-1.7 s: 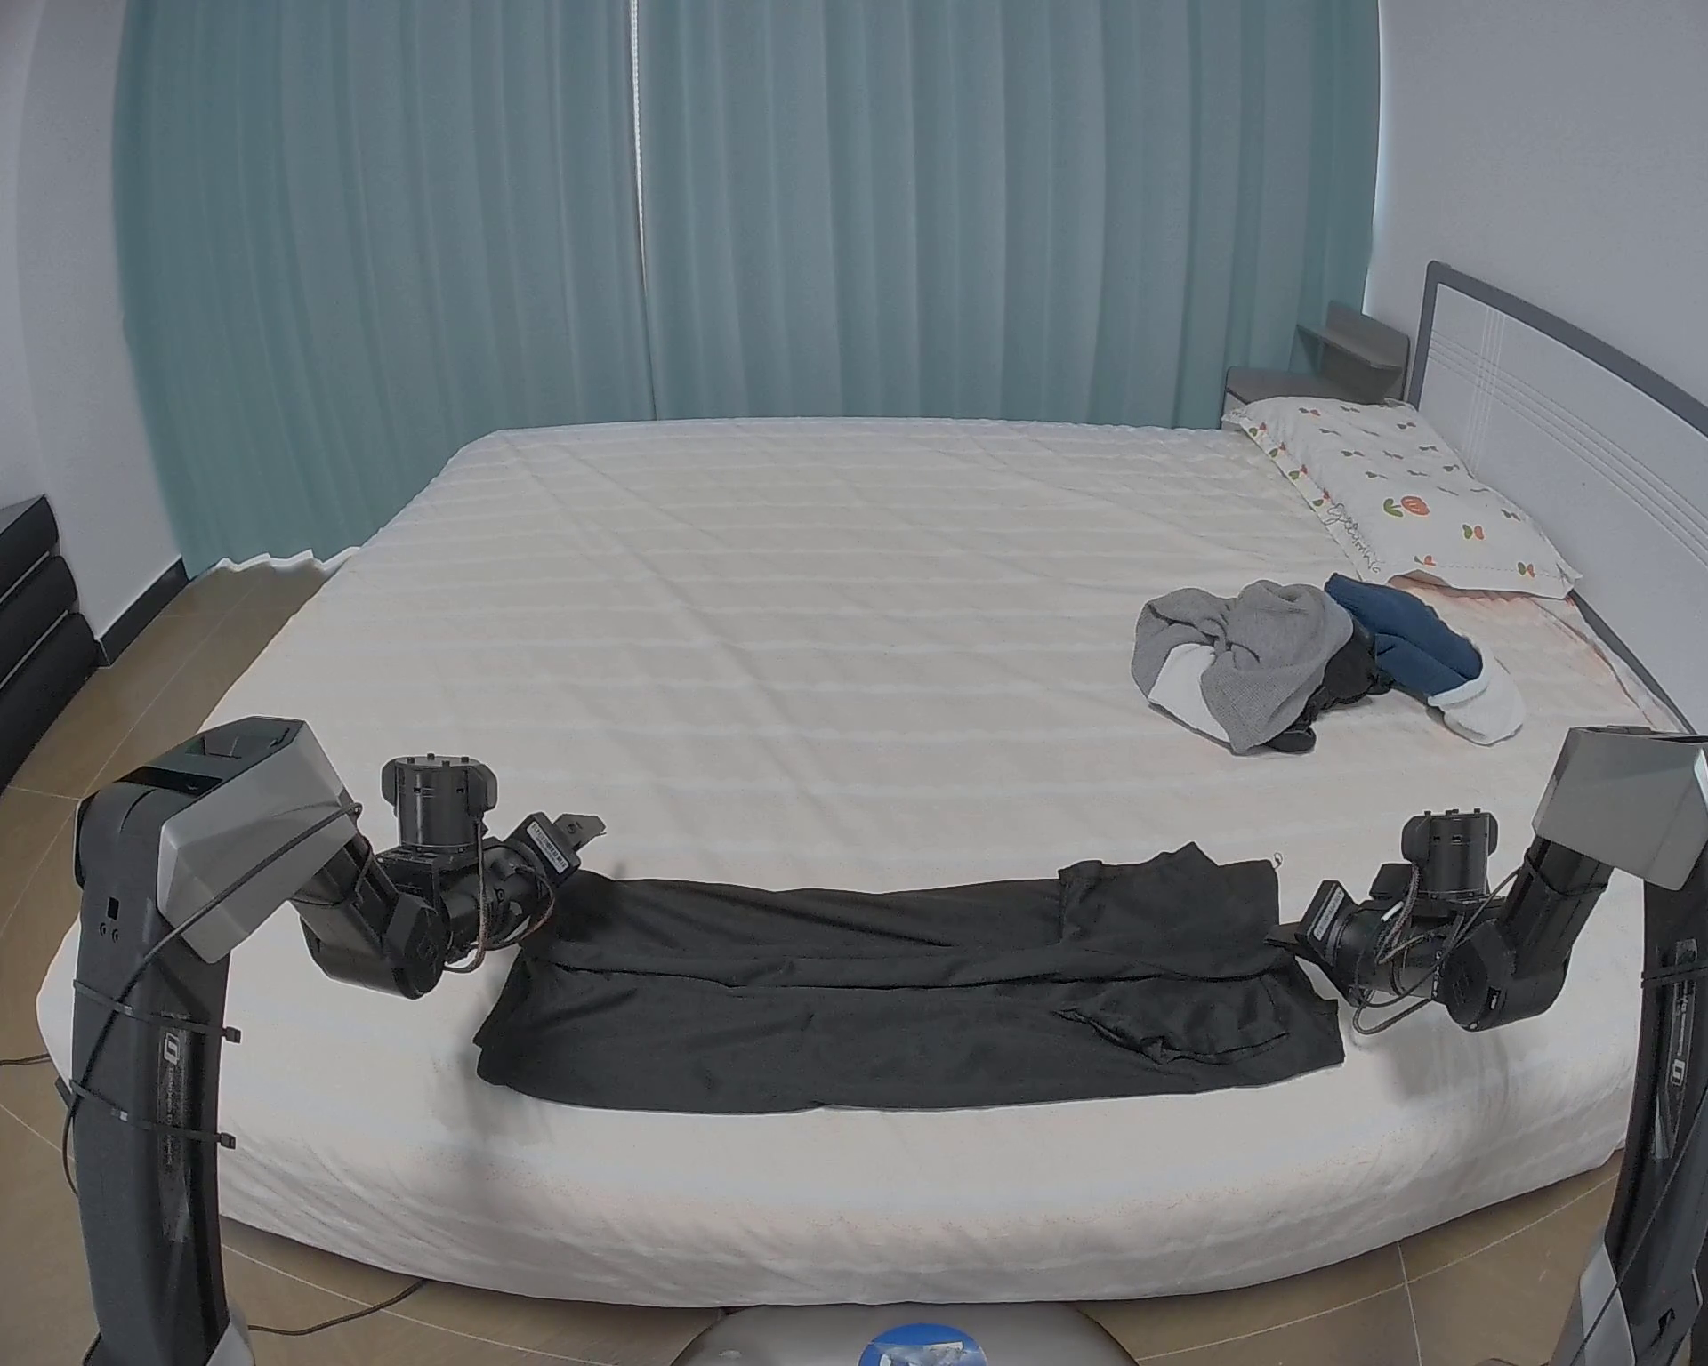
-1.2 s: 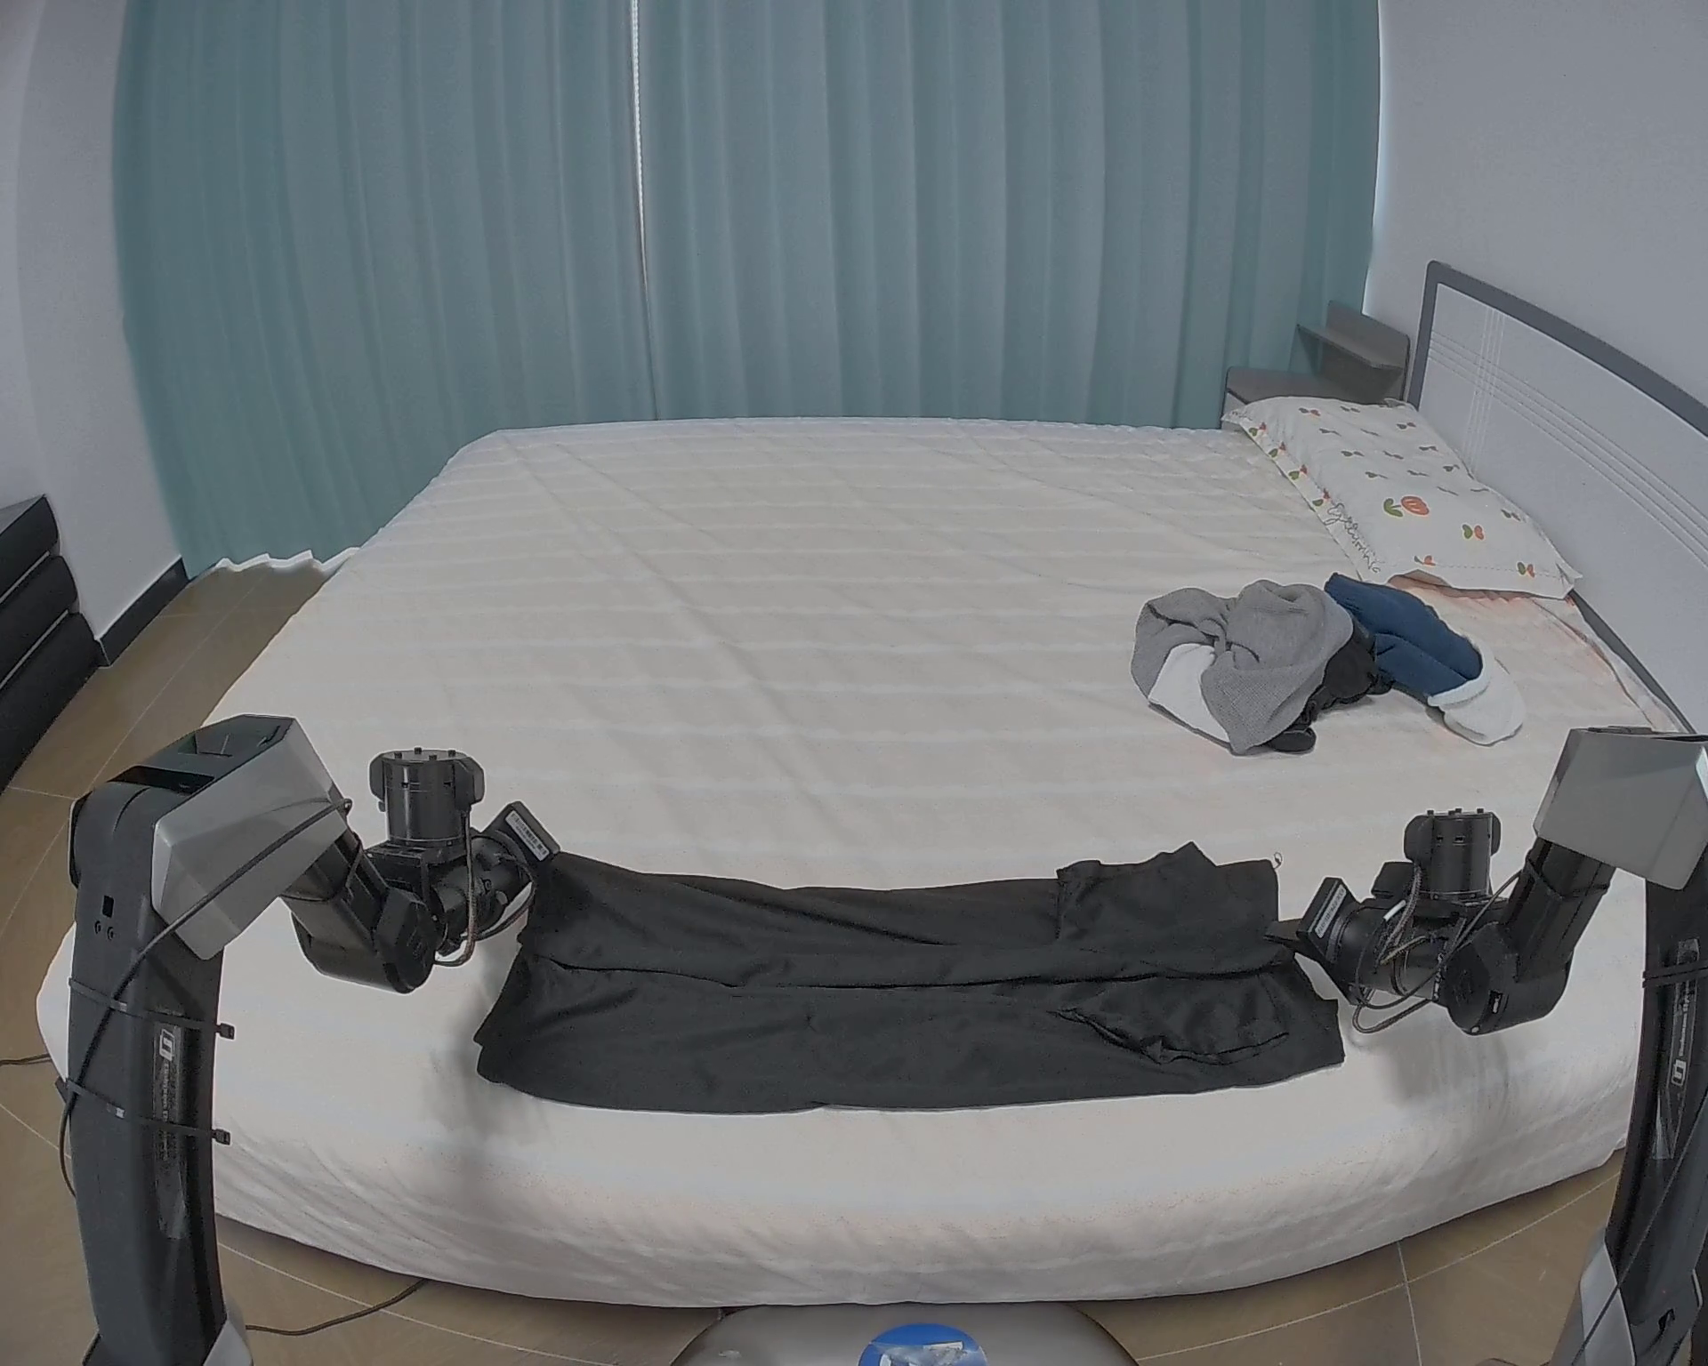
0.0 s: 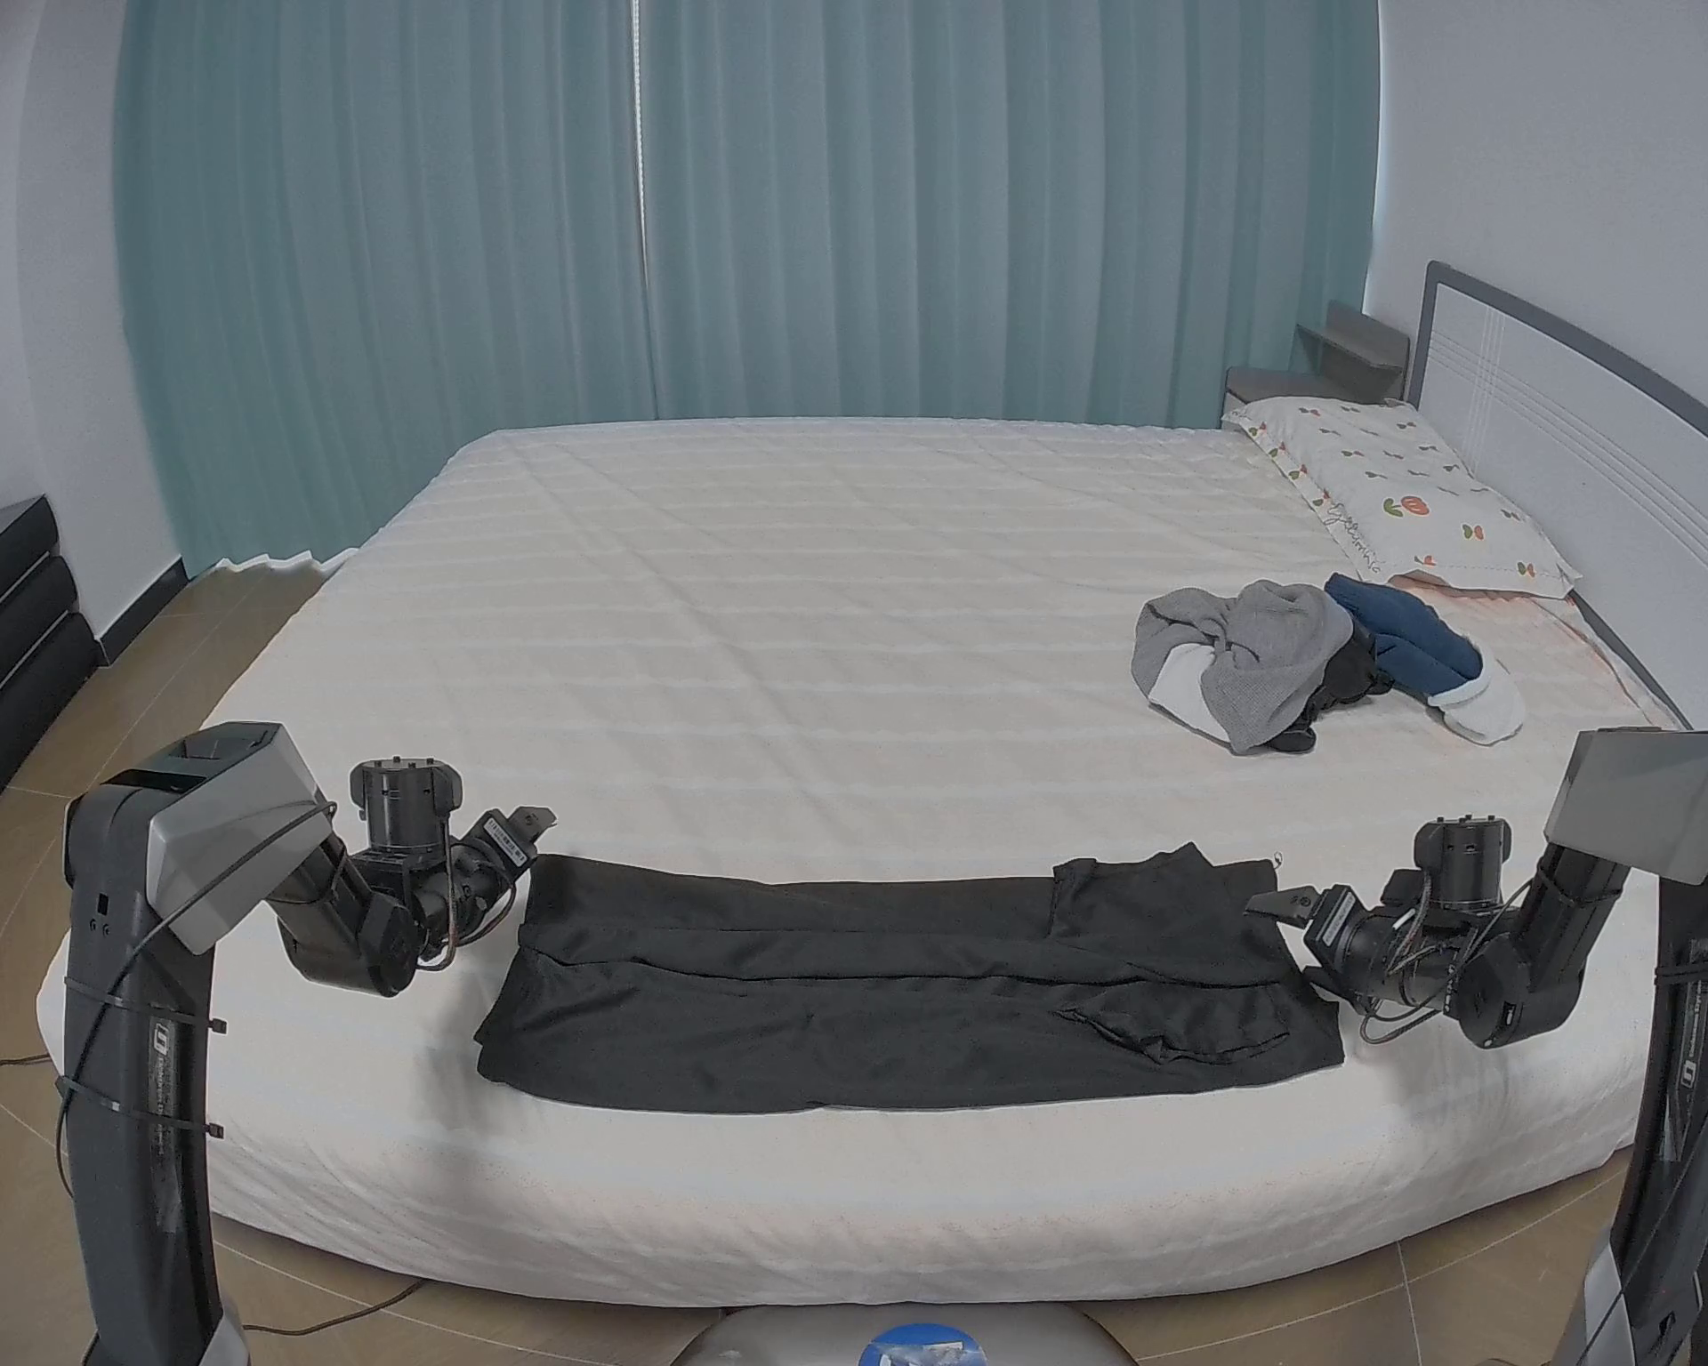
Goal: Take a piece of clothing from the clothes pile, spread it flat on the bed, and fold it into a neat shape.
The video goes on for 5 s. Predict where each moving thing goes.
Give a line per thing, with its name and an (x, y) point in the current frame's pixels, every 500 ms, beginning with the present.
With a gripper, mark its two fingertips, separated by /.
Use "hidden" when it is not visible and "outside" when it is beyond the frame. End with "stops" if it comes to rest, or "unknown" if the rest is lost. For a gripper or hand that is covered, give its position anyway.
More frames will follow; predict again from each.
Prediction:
robot's left gripper: (483, 889)/(548, 821) (444, 929)/(509, 854) (445, 1019)/(519, 955) (499, 1023)/(513, 1012) (483, 1034)/(488, 1032) (437, 1024)/(517, 967) (459, 920)/(527, 852) (503, 932)/(588, 895) (501, 942)/(590, 914) (525, 967)/(617, 943) (554, 952)/(561, 950)
robot's right gripper: (1258, 895)/(1310, 961) (1287, 885)/(1338, 957) (1290, 918)/(1329, 998) (1287, 935)/(1325, 1015) (1285, 939)/(1323, 1020) stops

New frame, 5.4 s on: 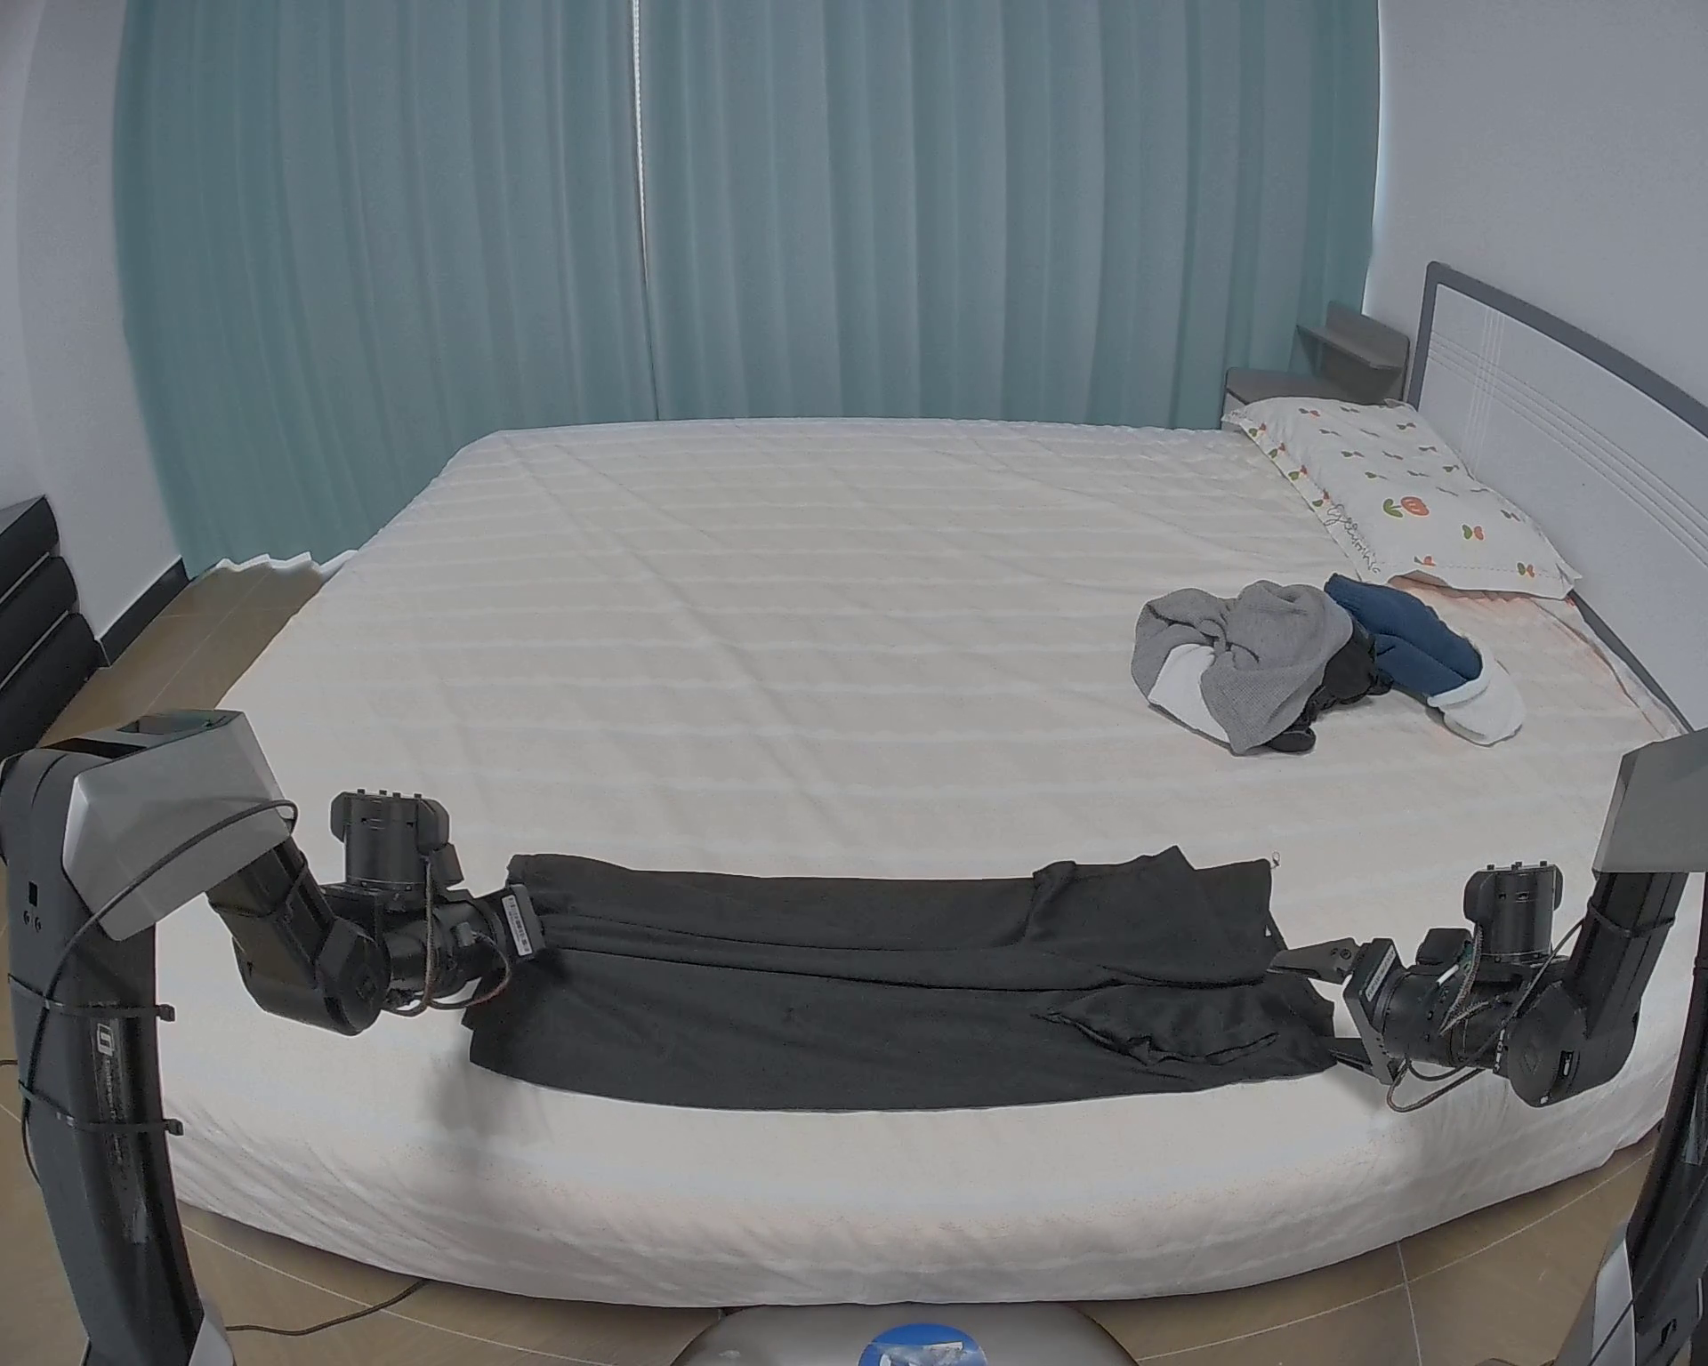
black garment: (899, 982) (851, 976) (849, 979) (851, 939) (833, 936) (815, 932) (767, 934) (701, 940) (655, 951) stops
robot's left gripper: (525, 928)/(533, 926) (466, 890)/(473, 887) (482, 896)/(488, 893) (485, 886)/(491, 882) (527, 866)/(533, 861) (559, 838)/(566, 834) (660, 839)/(668, 835) (764, 840)/(774, 837) (790, 871)/(799, 868) (745, 890)/(857, 838) (688, 848)/(792, 775)

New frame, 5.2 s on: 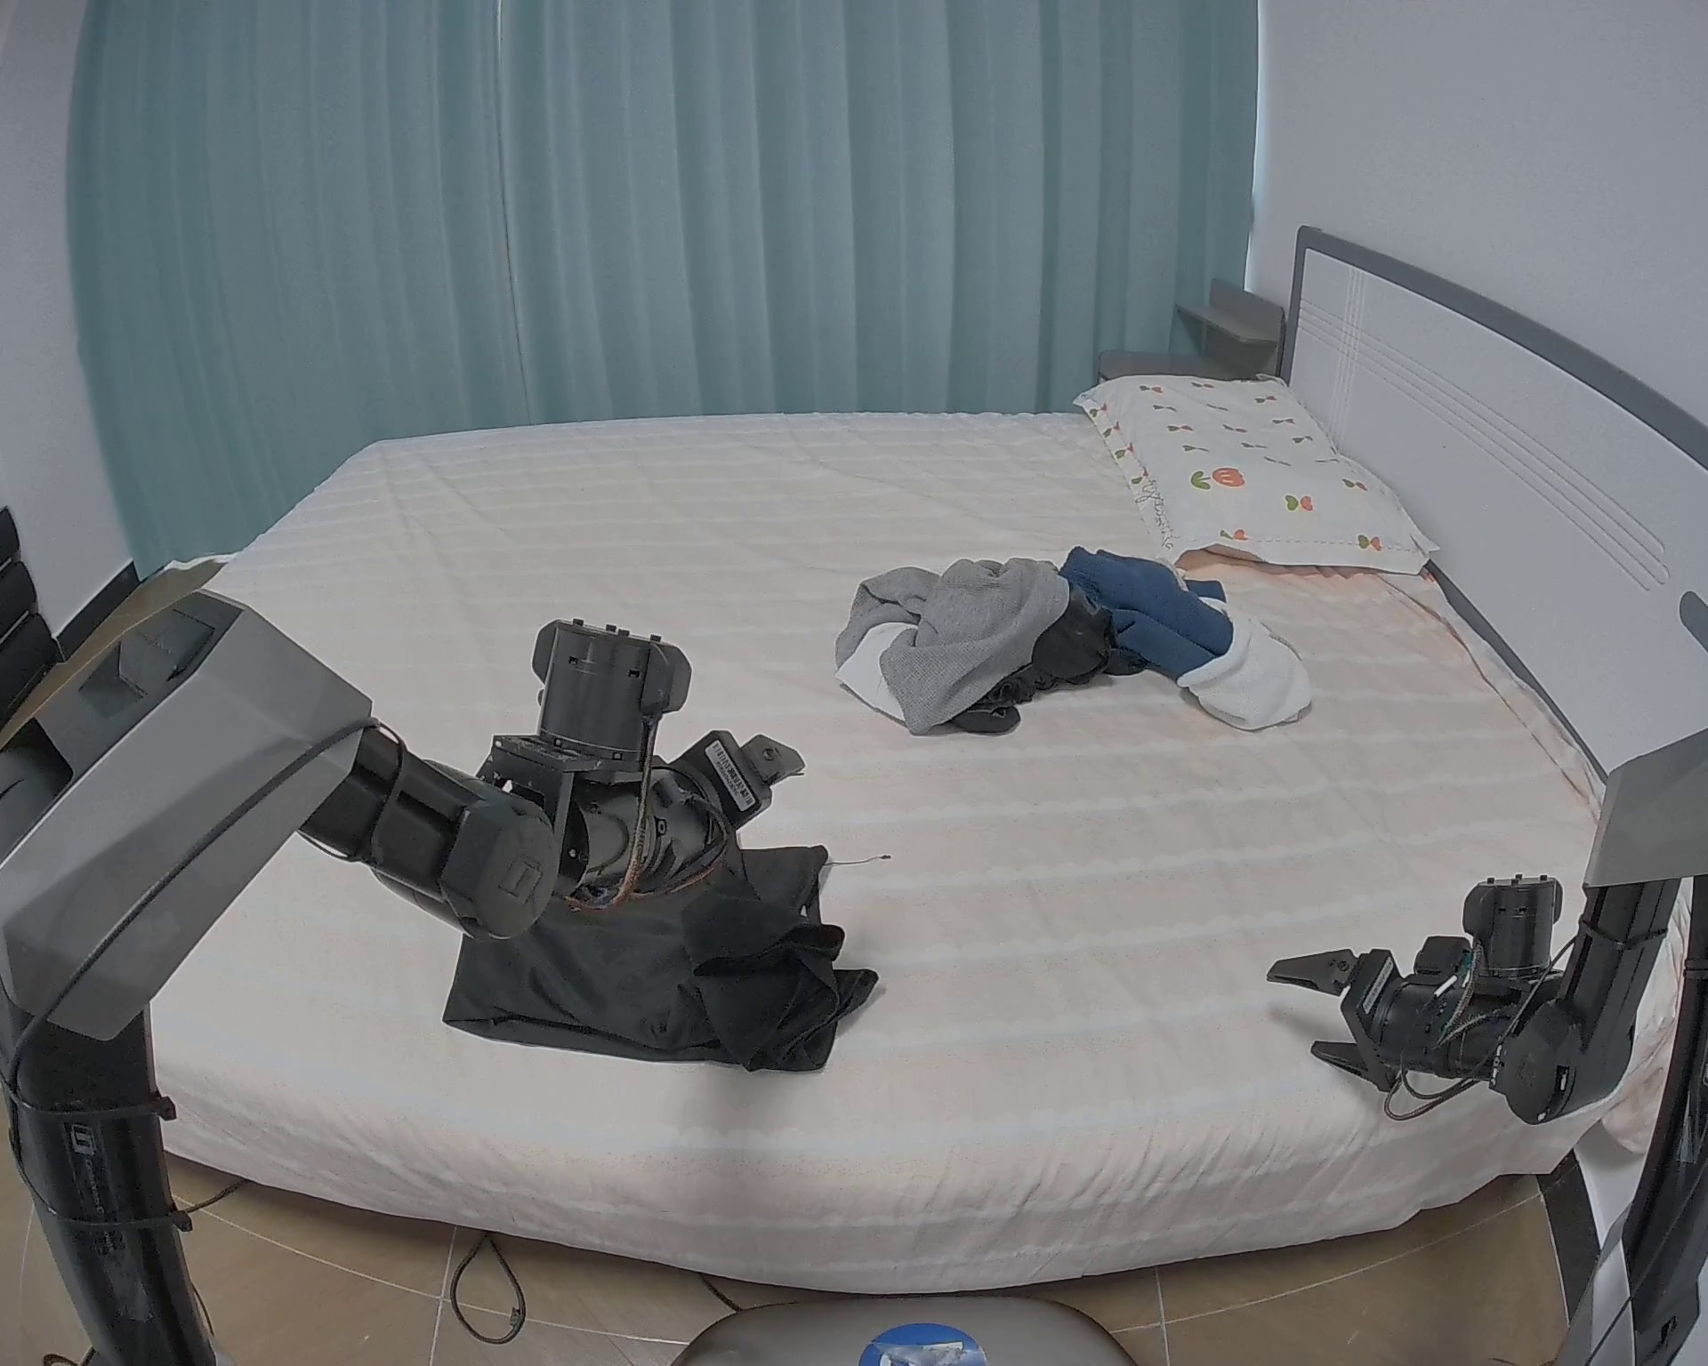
black garment: (657, 955) (732, 954) (849, 953) (931, 959) (963, 966) stops
robot's left gripper: (688, 844)/(791, 769) (611, 870)/(698, 788) (582, 911)/(654, 825) (581, 960)/(652, 876) stops
robot's right gripper: (1278, 961)/(1319, 1034) (1258, 942)/(1308, 1014) (1114, 907)/(1186, 976) (1000, 902)/(1090, 967) (998, 896)/(1090, 958) (1108, 872)/(1113, 876) (1140, 852)/(1144, 856) (1140, 811)/(1195, 894) (1127, 794)/(1187, 881) (1090, 811)/(1148, 885) (1163, 822)/(1166, 826)

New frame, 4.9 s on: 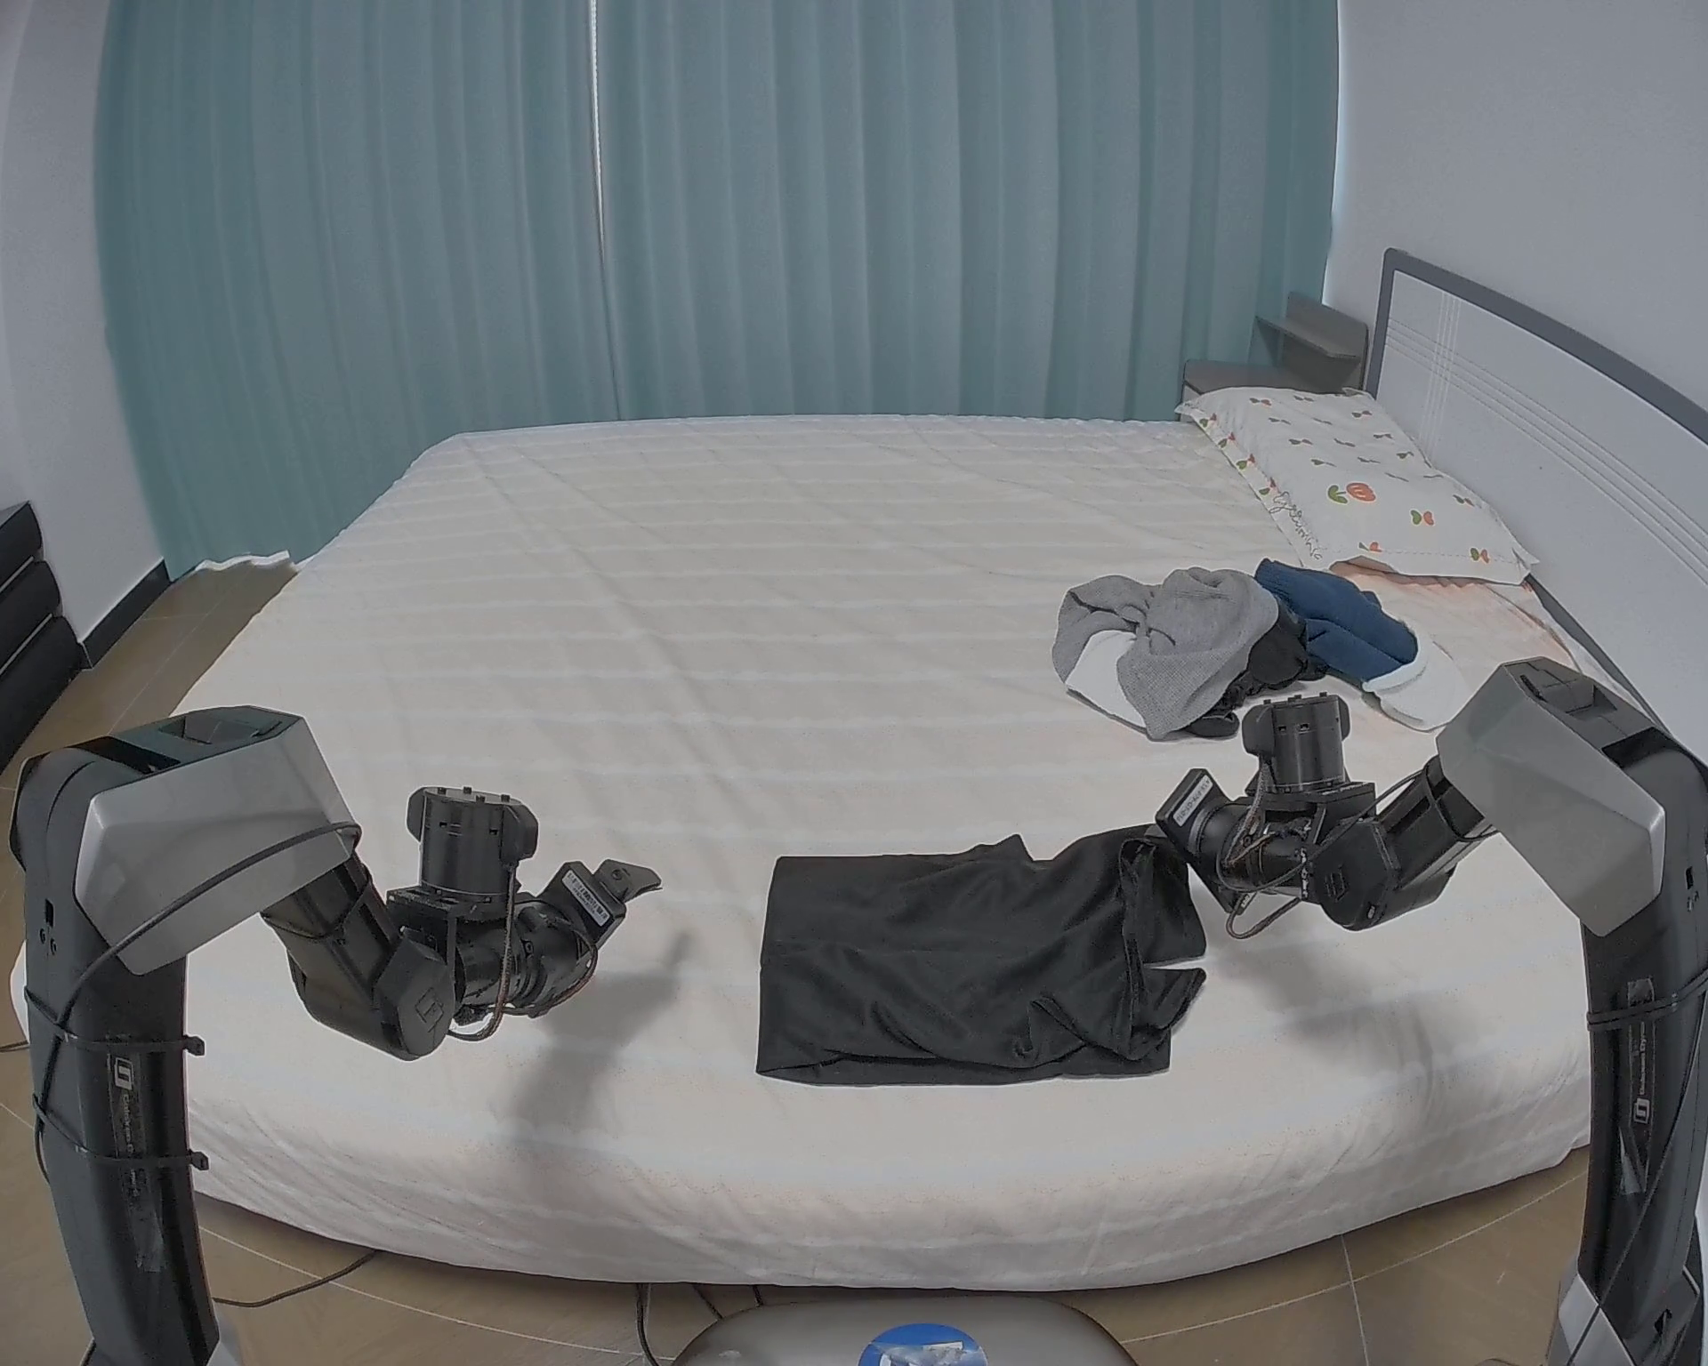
robot's right gripper: (1155, 823)/(1158, 827) (1164, 835)/(1172, 845) (1160, 798)/(1222, 877) (1076, 904)/(1157, 961) (1058, 958)/(1144, 1003) (1070, 981)/(1157, 1021) (1099, 969)/(1184, 1010) (1102, 984)/(1159, 1007) (1179, 1008)/(1184, 1010) (1205, 1005)/(1210, 1006) (1181, 952)/(1257, 990)

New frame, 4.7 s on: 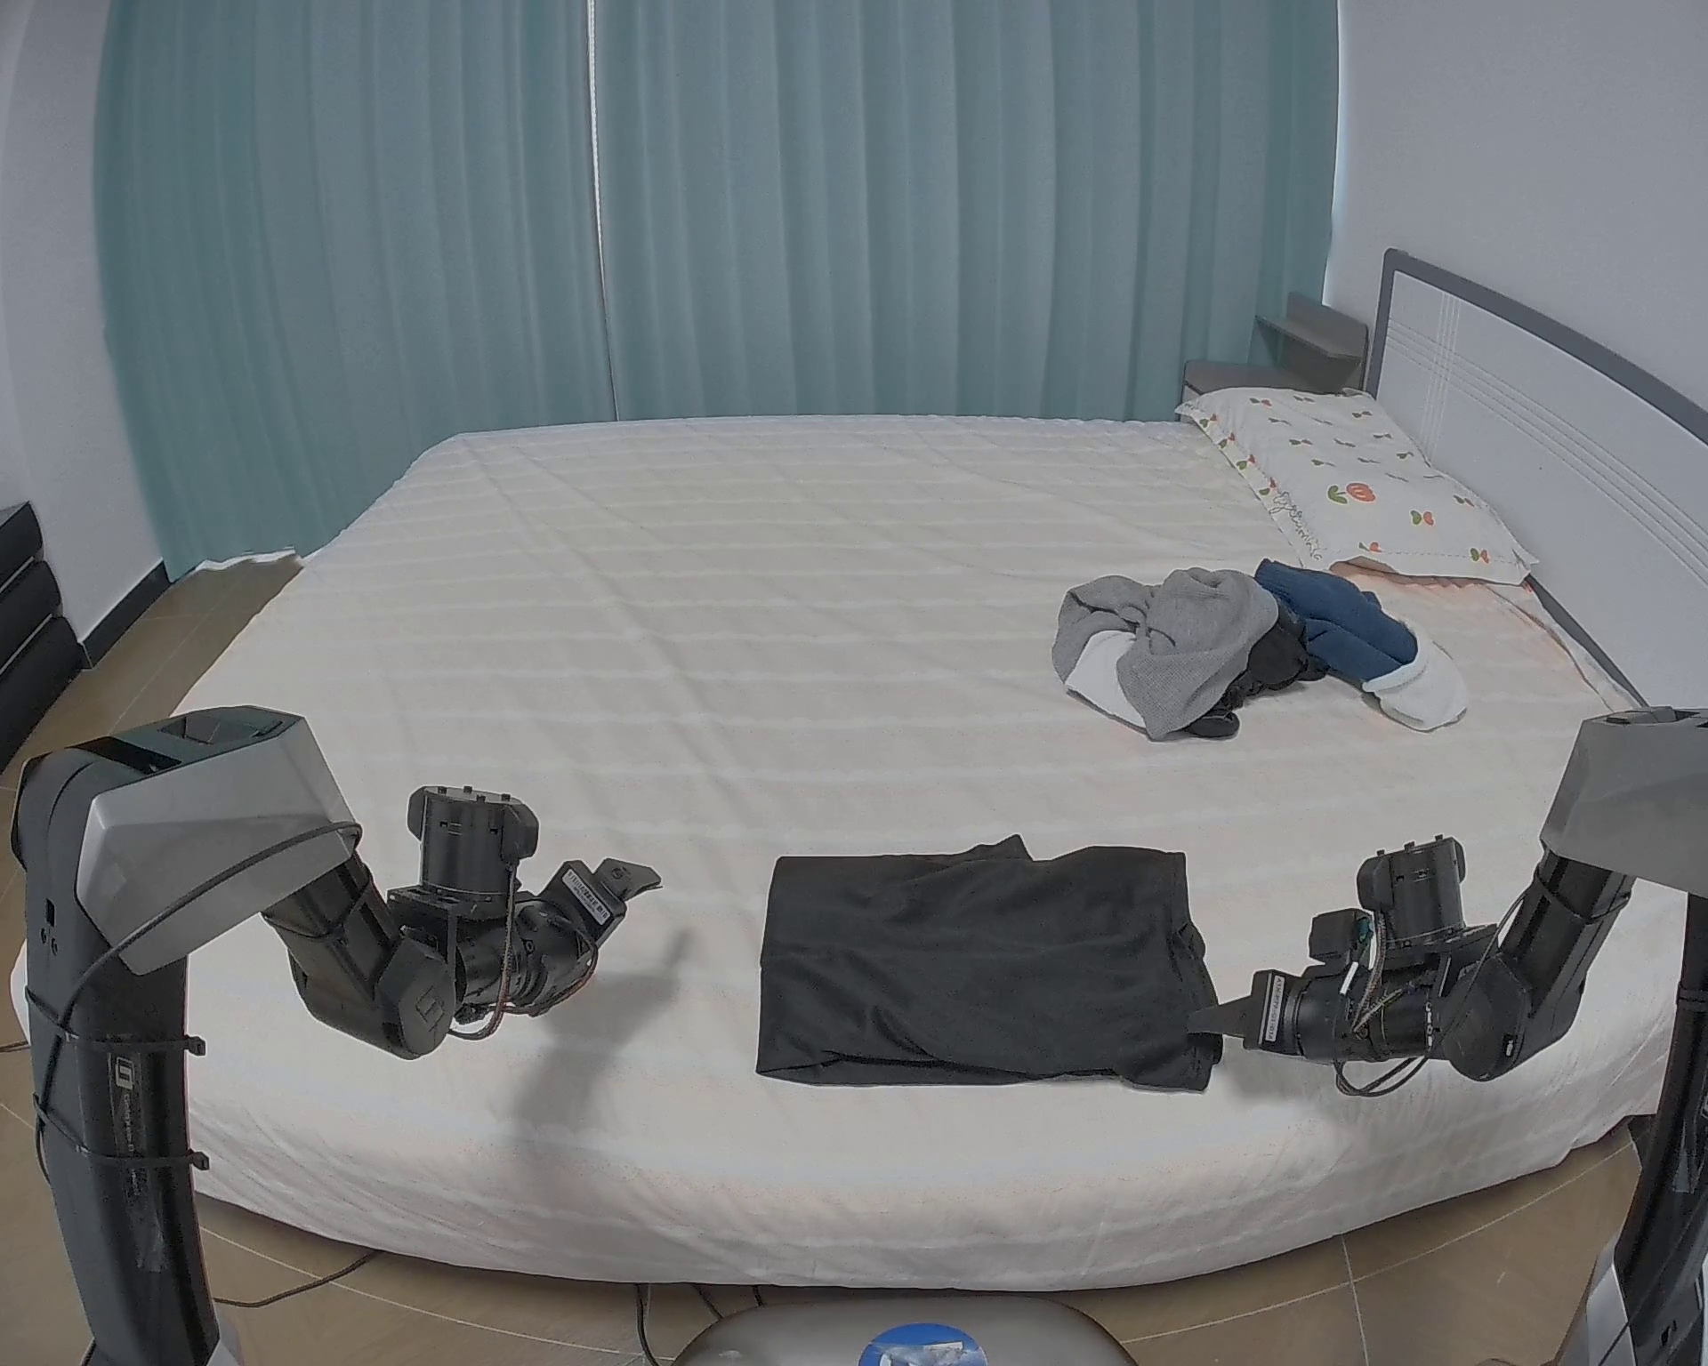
black garment: (982, 966) (964, 980) (946, 994) (928, 1008) (913, 1019) stops
robot's left gripper: (585, 964)/(654, 882) (581, 958)/(649, 875) (602, 956)/(673, 873) (620, 924)/(691, 843) (666, 885)/(746, 819) (689, 908)/(774, 847) (719, 891)/(732, 882) (704, 884)/(709, 880) stops
robot's right gripper: (1198, 1007)/(1231, 1015) (1174, 906)/(1243, 960) (1161, 888)/(1225, 950) (1153, 886)/(1216, 951) (1109, 866)/(1172, 938) (1095, 859)/(1158, 932) (1102, 847)/(1169, 915) (1074, 837)/(1142, 900) (1097, 867)/(1101, 870) (1119, 850)/(1123, 853) (1114, 852)/(1117, 856)

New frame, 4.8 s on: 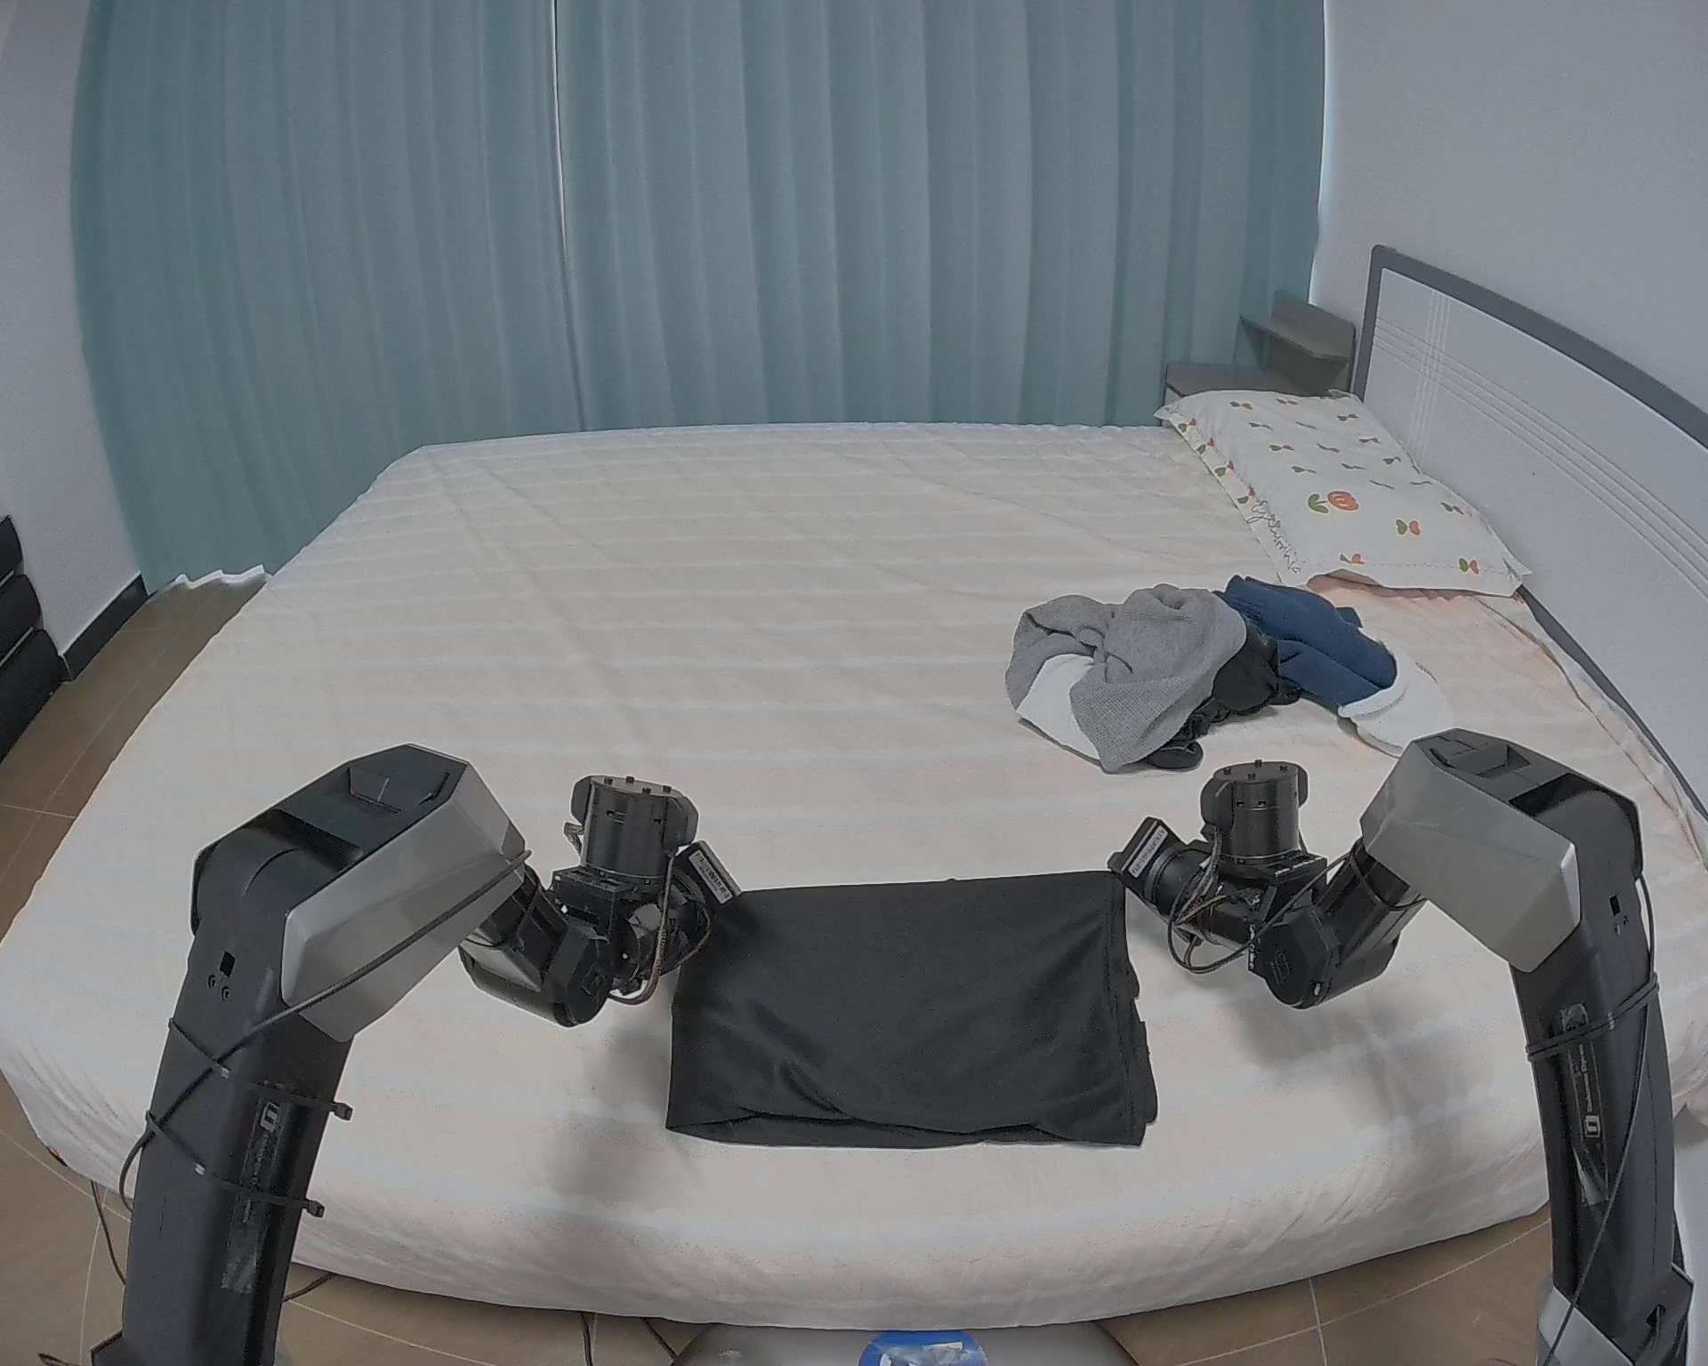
robot's left gripper: (694, 890)/(699, 886) (663, 914)/(736, 861) (653, 934)/(733, 865) (643, 945)/(719, 872) (641, 943)/(717, 870) (632, 951)/(716, 886) (612, 1011)/(709, 957) (639, 1075)/(742, 1024) (692, 1087)/(699, 1084) (674, 1097)/(680, 1095) (646, 1121)/(702, 1101)
robot's right gripper: (1117, 848)/(1121, 852) (1098, 836)/(1135, 871) (1101, 926)/(1170, 987) (1071, 1043)/(1153, 1086) (1086, 1080)/(1128, 1096) (1124, 1101)/(1129, 1103) (1148, 1100)/(1152, 1101) (1152, 1103)/(1156, 1104) (1149, 1099)/(1154, 1100) (1151, 1103)/(1156, 1104) (1127, 1084)/(1169, 1093)

